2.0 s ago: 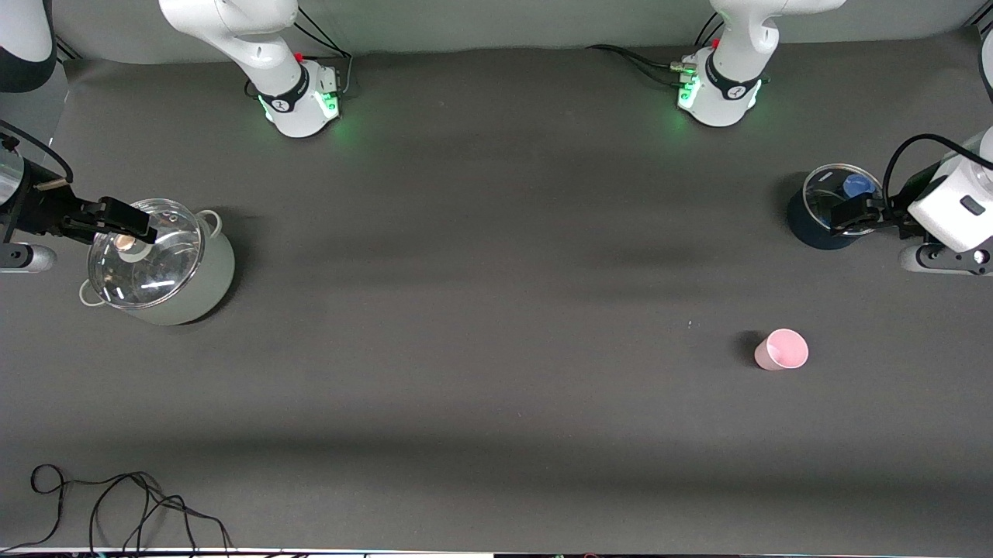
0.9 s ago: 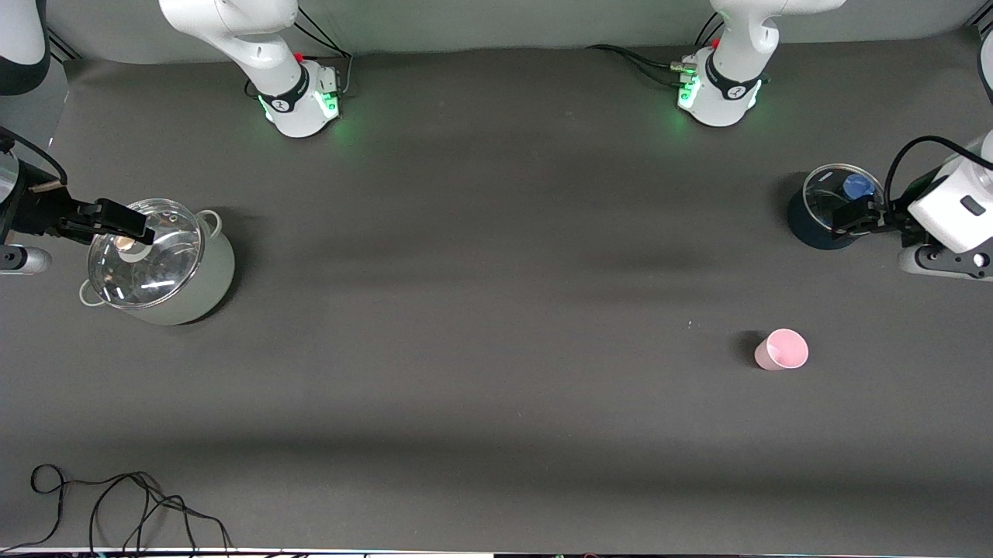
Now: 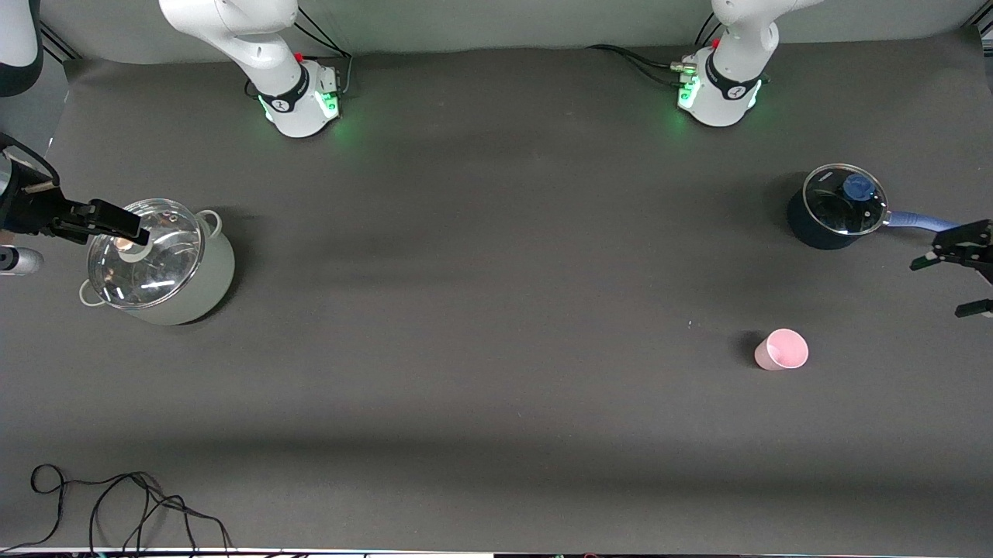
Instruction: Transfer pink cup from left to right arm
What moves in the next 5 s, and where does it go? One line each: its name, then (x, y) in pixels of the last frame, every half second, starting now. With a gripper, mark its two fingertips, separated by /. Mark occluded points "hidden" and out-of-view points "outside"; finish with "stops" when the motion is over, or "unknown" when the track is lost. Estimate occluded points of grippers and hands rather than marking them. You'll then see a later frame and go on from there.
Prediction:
pink cup: (782, 350) (782, 350) (782, 350) (782, 350) (782, 350) (782, 350) (780, 350) (777, 347) (780, 354) (767, 364) (705, 337)
robot's left gripper: (913, 268)/(954, 311) (901, 287)/(924, 333) (861, 303)/(880, 347) (817, 314)/(839, 353) (776, 320)/(795, 359) (771, 324)/(790, 363) (759, 332)/(780, 370) (754, 341)/(770, 369) (756, 347)/(772, 374) (741, 358)/(755, 388) (678, 346)/(687, 379)
robot's right gripper: (89, 238)/(145, 239) (88, 238)/(144, 239) (83, 238)/(139, 239) (83, 237)/(139, 239) (82, 238)/(138, 237) (81, 235)/(137, 235) (81, 235)/(137, 234) (81, 235)/(137, 234) (81, 235)/(137, 234) (81, 234)/(137, 234) (117, 213)/(157, 236)

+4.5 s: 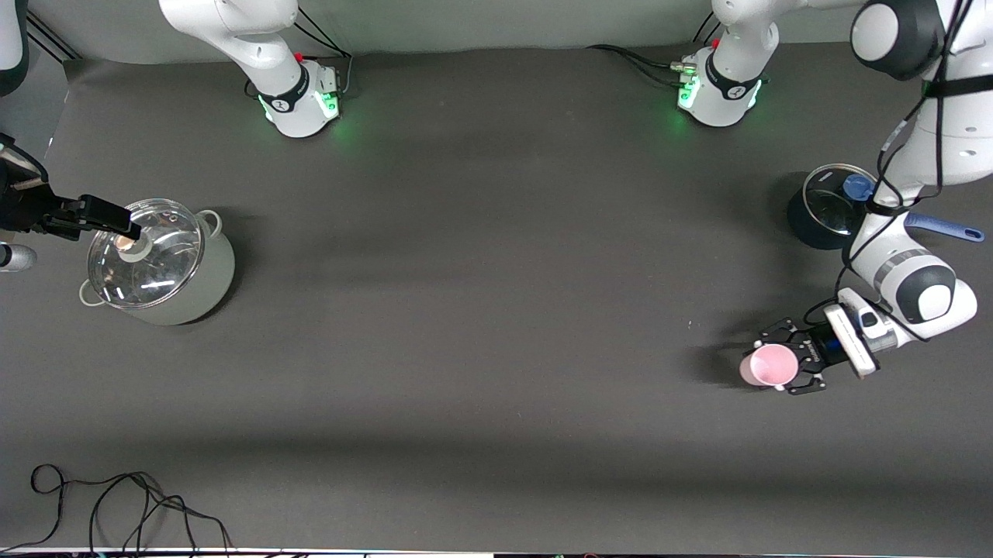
pink cup: (770, 366) (708, 339) (647, 312) (586, 285) (526, 257) (509, 245) (509, 245) (507, 244) (503, 242) (496, 241) (456, 246)
robot's left gripper: (744, 358)/(758, 387) (680, 347)/(689, 379) (639, 323)/(647, 358) (566, 270)/(573, 307) (508, 244)/(516, 279) (502, 237)/(511, 274) (503, 238)/(513, 275) (499, 238)/(510, 273) (496, 235)/(506, 271) (493, 233)/(503, 268) (501, 231)/(517, 282)
robot's right gripper: (81, 234)/(137, 234) (114, 215)/(155, 236) (195, 195)/(220, 238) (325, 172)/(347, 222) (403, 166)/(412, 223) (463, 173)/(473, 227) (477, 182)/(487, 235) (490, 184)/(504, 235) (498, 206)/(503, 226) (498, 220)/(498, 221) (466, 222)/(467, 224)

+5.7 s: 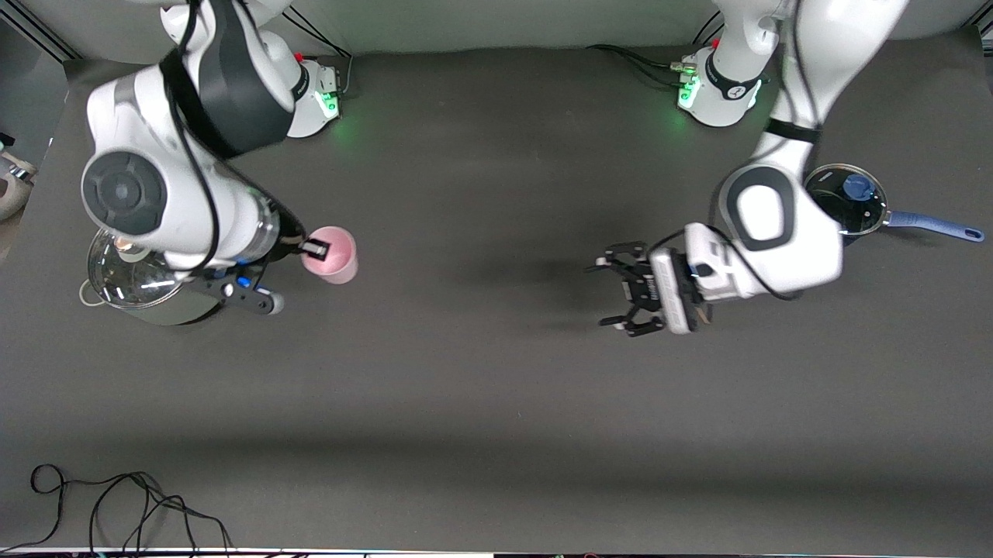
pink cup: (329, 254) (308, 286) (304, 302) (300, 306) (296, 308) stops
robot's left gripper: (585, 272)/(599, 320) (694, 239)/(707, 280) (770, 240)/(808, 270) (819, 233)/(878, 240) (822, 235)/(884, 240) stops
robot's right gripper: (311, 246)/(312, 246) (285, 283)/(286, 283) (289, 298)/(291, 298) (285, 301)/(286, 301) (249, 303)/(271, 305) (194, 272)/(239, 275) (141, 212)/(196, 212) (98, 211)/(156, 217) (106, 215)/(164, 220) stops

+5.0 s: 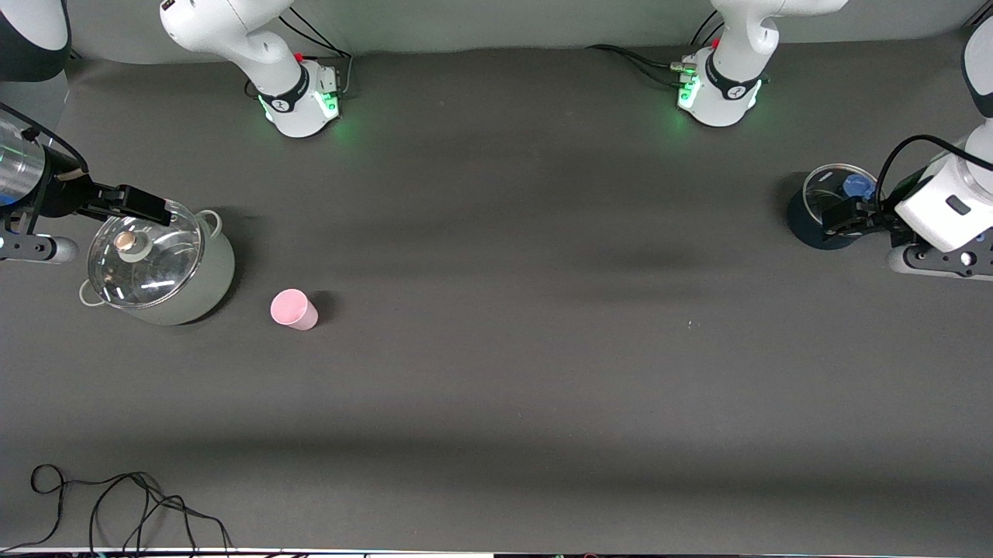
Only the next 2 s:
robot's right gripper: (109, 215)/(167, 219) (109, 216)/(166, 220) (106, 212)/(162, 216) (91, 215)/(146, 217) (63, 226)/(120, 229)

